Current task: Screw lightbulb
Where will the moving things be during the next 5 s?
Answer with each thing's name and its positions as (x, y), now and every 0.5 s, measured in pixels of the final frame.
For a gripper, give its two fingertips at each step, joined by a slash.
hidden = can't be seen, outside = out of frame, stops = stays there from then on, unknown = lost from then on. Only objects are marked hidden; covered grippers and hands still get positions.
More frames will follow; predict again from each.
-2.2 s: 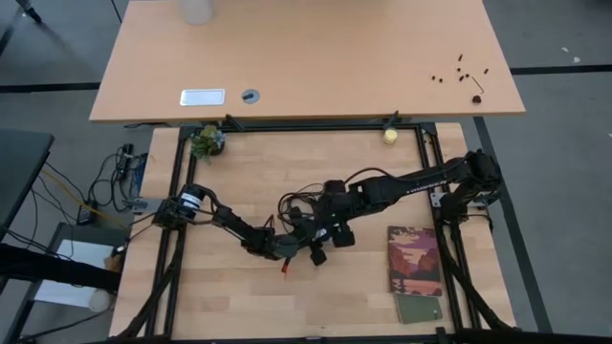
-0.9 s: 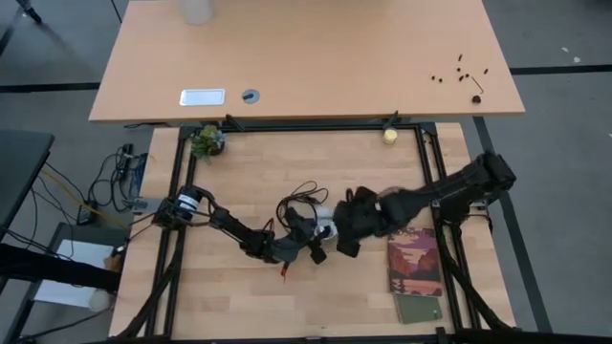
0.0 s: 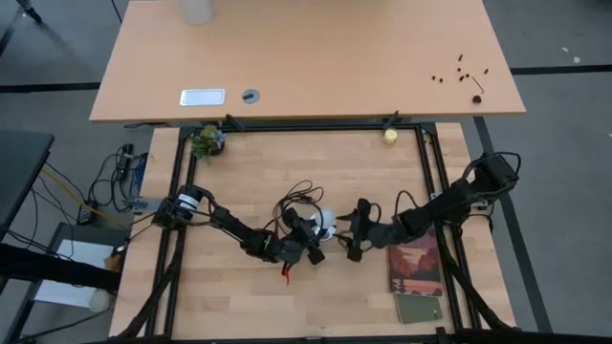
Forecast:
robot's right gripper: (332, 233)/(336, 218) (330, 232)/(333, 216) (329, 235)/(330, 218) (336, 236)/(336, 219) (338, 237)/(339, 220) (337, 233)/(337, 214) (342, 231)/(336, 205) (337, 233)/(326, 209) (333, 237)/(320, 214) (330, 236)/(317, 217) (332, 235)/(322, 220)

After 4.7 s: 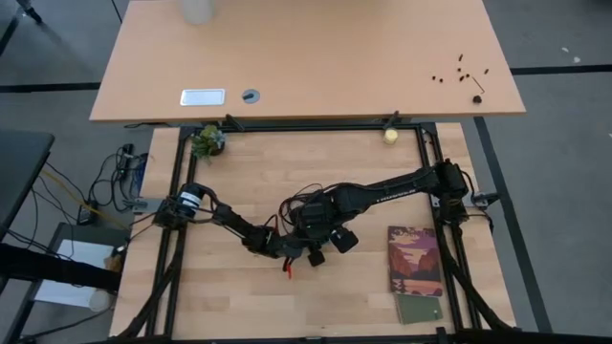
robot's right gripper: (331, 236)/(319, 219) (332, 233)/(323, 219) (326, 233)/(323, 216) (321, 229)/(326, 214) (318, 227)/(329, 214) (317, 230)/(328, 215) (321, 234)/(326, 211) (342, 225)/(340, 199) (343, 225)/(333, 201) (342, 226)/(329, 205) (340, 232)/(322, 214)

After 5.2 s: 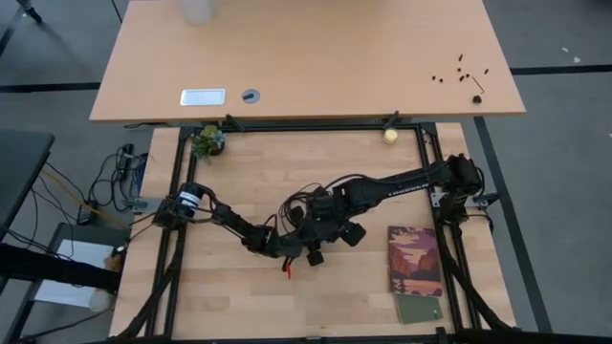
robot's right gripper: (336, 233)/(319, 215) (335, 233)/(322, 220) (332, 233)/(323, 218) (326, 236)/(326, 219) (320, 230)/(328, 216) (316, 226)/(327, 212) (315, 229)/(319, 204) (337, 227)/(334, 201) (354, 226)/(337, 206) (341, 235)/(323, 217) (340, 234)/(319, 223)

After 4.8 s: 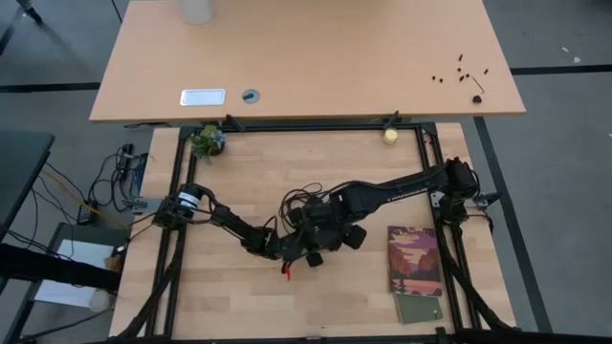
robot's right gripper: (336, 236)/(315, 221) (338, 232)/(319, 223) (333, 235)/(324, 221) (324, 233)/(331, 218) (319, 231)/(333, 220) (320, 225)/(332, 203) (344, 224)/(352, 198) (344, 240)/(349, 217) (337, 239)/(339, 217) (332, 245)/(332, 225) (340, 260)/(338, 240)

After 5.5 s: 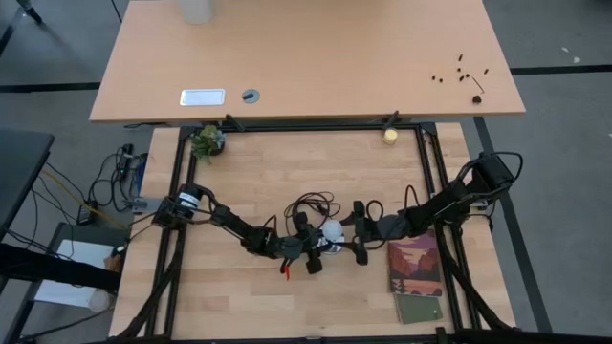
robot's right gripper: (333, 243)/(333, 225) (340, 262)/(337, 244) (336, 243)/(338, 226) (334, 251)/(332, 234) (347, 250)/(346, 234) (336, 246)/(334, 230) (345, 259)/(342, 243) (338, 243)/(336, 227) (346, 265)/(341, 248) (338, 245)/(336, 228) (341, 256)/(337, 239)

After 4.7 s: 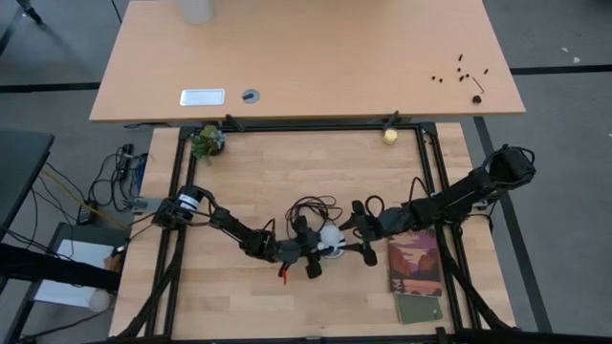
white lightbulb: (330, 235) (328, 230) (329, 234) (330, 234) (331, 236) (332, 239) (331, 239) (330, 235) (329, 228) (328, 221) (327, 219)
round white lamp socket with black cord: (332, 246) (333, 240) (335, 243) (336, 243) (336, 246) (337, 250) (336, 251) (335, 247) (333, 239) (331, 231) (328, 227)
robot's left gripper: (329, 236)/(333, 246) (328, 225)/(333, 234) (332, 235)/(335, 246) (333, 235)/(336, 245) (333, 232)/(336, 243) (335, 242)/(337, 252) (335, 241)/(337, 252) (335, 241)/(337, 251) (332, 234)/(335, 244) (326, 224)/(332, 233) (326, 217)/(332, 226)
robot's right gripper: (338, 248)/(335, 231) (343, 252)/(340, 235) (338, 249)/(334, 230) (336, 248)/(329, 223) (331, 249)/(323, 225) (333, 255)/(323, 232) (328, 252)/(319, 231) (326, 248)/(320, 231) (322, 241)/(319, 224) (321, 226)/(325, 209) (317, 220)/(324, 204)

